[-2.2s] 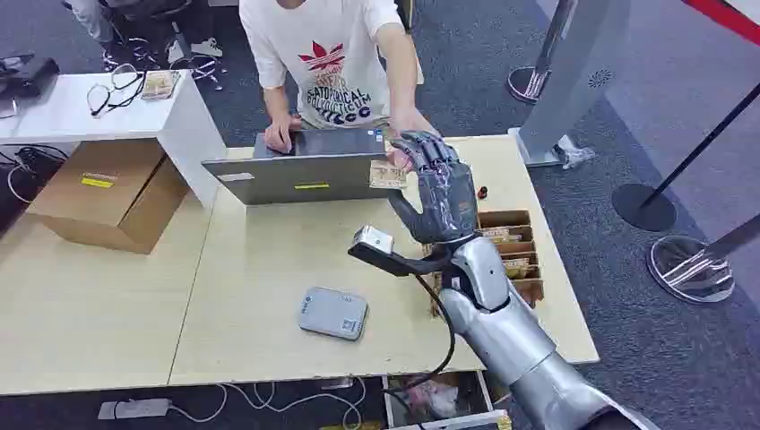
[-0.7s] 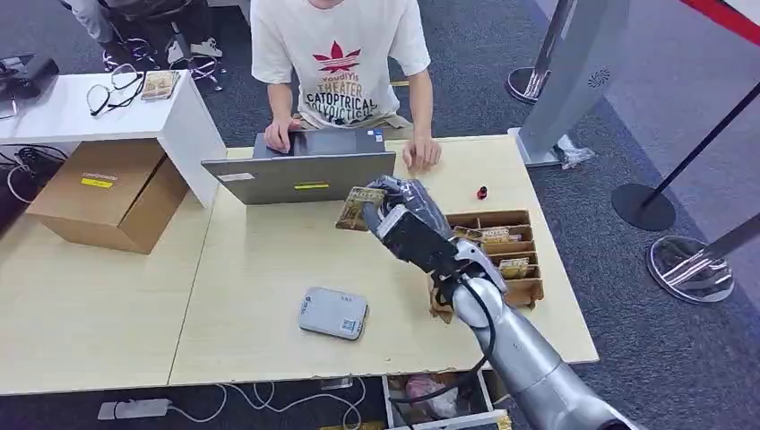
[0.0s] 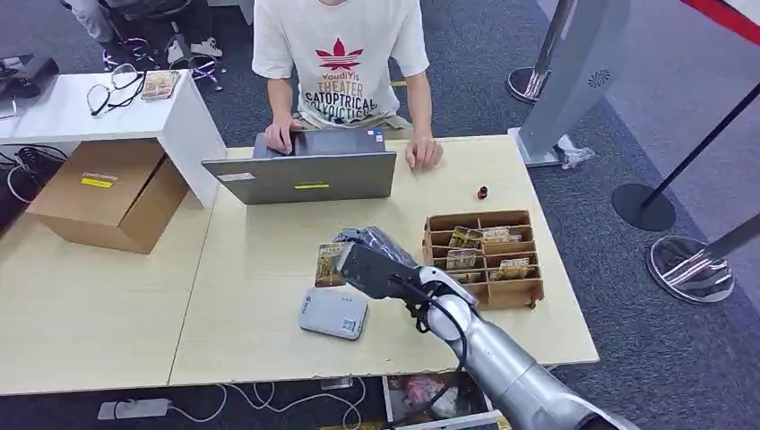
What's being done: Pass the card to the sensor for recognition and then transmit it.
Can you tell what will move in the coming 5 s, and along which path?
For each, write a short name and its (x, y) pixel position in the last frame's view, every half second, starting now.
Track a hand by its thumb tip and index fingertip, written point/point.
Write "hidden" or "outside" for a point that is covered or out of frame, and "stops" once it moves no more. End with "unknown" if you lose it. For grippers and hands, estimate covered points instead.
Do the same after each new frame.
tan printed card: (332, 265) (332, 289) (342, 298) (351, 306) (360, 313) (362, 299) (362, 279) (364, 253) (376, 202) (388, 166) (401, 154)
robot hand: (342, 261)/(338, 238) (341, 285)/(336, 260) (349, 296)/(343, 268) (357, 302)/(355, 274) (364, 308)/(367, 280) (366, 293)/(366, 269) (366, 273)/(363, 254) (369, 248)/(364, 230) (384, 200)/(384, 175) (398, 167)/(401, 138) (410, 158)/(415, 128)
human hand on the left: (303, 124)/(290, 150) (303, 124)/(290, 150) (303, 124)/(290, 150) (315, 121)/(308, 148) (327, 119)/(326, 145) (329, 118)/(329, 145) (328, 118)/(327, 145) (324, 118)/(322, 145) (306, 118)/(305, 145) (296, 119)/(294, 145) (297, 118)/(294, 146)
human hand on the right: (410, 164)/(419, 167) (410, 164)/(420, 168) (411, 165)/(420, 169) (410, 166)/(420, 169) (410, 167)/(419, 169) (410, 167)/(419, 169) (410, 167)/(419, 169) (409, 164)/(419, 167) (403, 149)/(415, 162) stops

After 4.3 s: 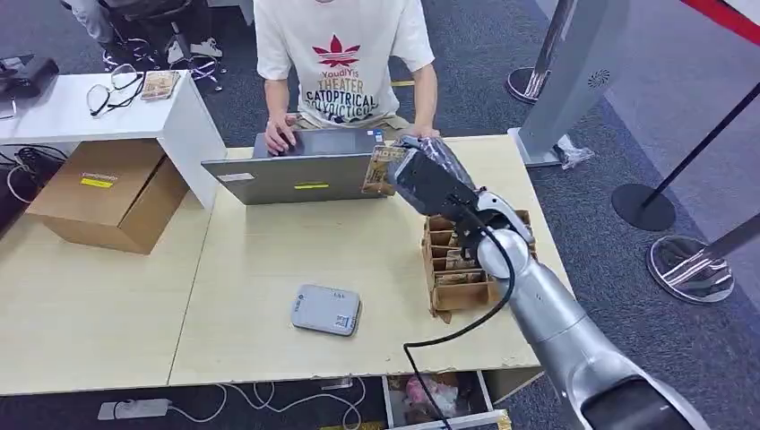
tan printed card: (382, 171) (396, 159) (409, 147) (418, 143) (428, 161) (431, 170) (433, 172) (432, 171) (432, 172) (449, 164) (441, 152)
robot hand: (393, 171)/(395, 143) (405, 161)/(410, 132) (417, 152)/(424, 122) (420, 150)/(433, 110) (416, 163)/(440, 89) (432, 175)/(447, 104) (449, 202)/(450, 169) (502, 245)/(506, 230) (521, 259)/(524, 244) (514, 268)/(514, 244) (508, 275)/(508, 233)
human hand on the right: (400, 140)/(413, 158) (400, 144)/(416, 161) (399, 148)/(418, 164) (405, 150)/(424, 165) (423, 153)/(441, 168) (425, 163)/(444, 183) (426, 165)/(447, 191) (426, 165)/(443, 190) (425, 165)/(444, 189) (433, 164)/(462, 166) (427, 154)/(453, 159)

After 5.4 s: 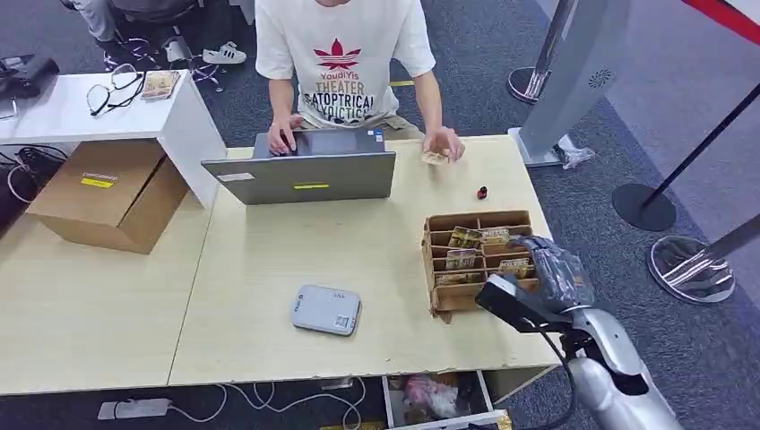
tan printed card: (436, 157) (427, 152) (431, 156) (435, 160) (432, 165) (431, 167) stops
robot hand: (505, 277)/(509, 241) (499, 286)/(501, 264) (503, 279)/(505, 261) (507, 272)/(508, 259) (505, 271)/(508, 255) (506, 272)/(509, 253) (508, 273)/(510, 254) stops
human hand on the left: (300, 118)/(294, 148) (300, 118)/(294, 148) (300, 118)/(294, 148) (300, 118)/(293, 148) (300, 118)/(294, 148) (300, 118)/(295, 144) (300, 120)/(295, 136) (299, 121)/(296, 128) (304, 88)/(299, 89) (308, 54)/(302, 51) (312, 20)/(305, 12)
human hand on the right: (425, 151)/(451, 159) (419, 143)/(447, 145) (421, 147)/(442, 150) (423, 151)/(438, 154) (419, 160)/(438, 157) (418, 164)/(438, 159) stops

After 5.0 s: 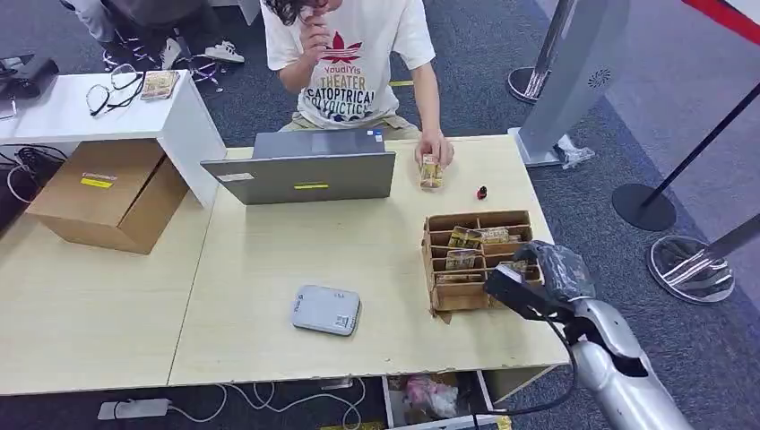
tan printed card: (430, 172) (428, 173) (426, 169) (428, 158) (429, 153) (427, 158) (426, 163) stops
robot hand: (511, 273)/(514, 257) (506, 269)/(510, 254) (503, 269)/(505, 252) (501, 268)/(508, 229) (501, 265)/(508, 226) (503, 264)/(508, 240) (503, 264)/(506, 246) (500, 264)/(503, 245) (499, 266)/(502, 246) (498, 269)/(501, 252) (498, 272)/(500, 258)
human hand on the left: (312, 20)/(305, 12) (321, 43)/(323, 45) outside outside outside outside outside outside outside outside outside
human hand on the right: (419, 163)/(436, 163) (418, 164)/(433, 164) (417, 159)/(433, 159) (416, 148)/(435, 143) (416, 142)/(436, 136) (415, 148)/(432, 146) (414, 155)/(429, 153) stops

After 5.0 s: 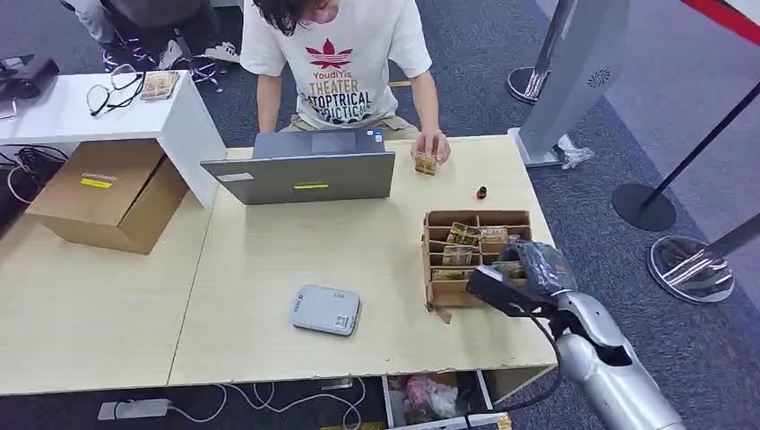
tan printed card: (425, 164) (421, 171) (417, 178) (414, 182) (414, 182) (414, 182) (414, 182) hidden hidden hidden hidden
tan printed card: (508, 268) (510, 261) (512, 253) (505, 236) (485, 205) (465, 174) (442, 161) (415, 174) hidden hidden hidden
robot hand: (498, 272)/(500, 258) (500, 265)/(502, 250) (503, 257)/(504, 241) (497, 240)/(498, 222) (479, 208)/(480, 185) (460, 175)/(461, 148) (440, 160)/(440, 129) (417, 169)/(415, 137) (406, 177)/(404, 137) (402, 184)/(402, 132) (398, 191)/(400, 127)
human hand on the right: (414, 156)/(429, 154) (412, 162)/(427, 163) (410, 167)/(425, 171) (410, 169)/(425, 173) (415, 163)/(428, 167) (420, 158)/(432, 161) (419, 155)/(430, 159) (409, 156)/(420, 164) (407, 157)/(419, 166) (409, 158)/(422, 166) (412, 159)/(426, 166)

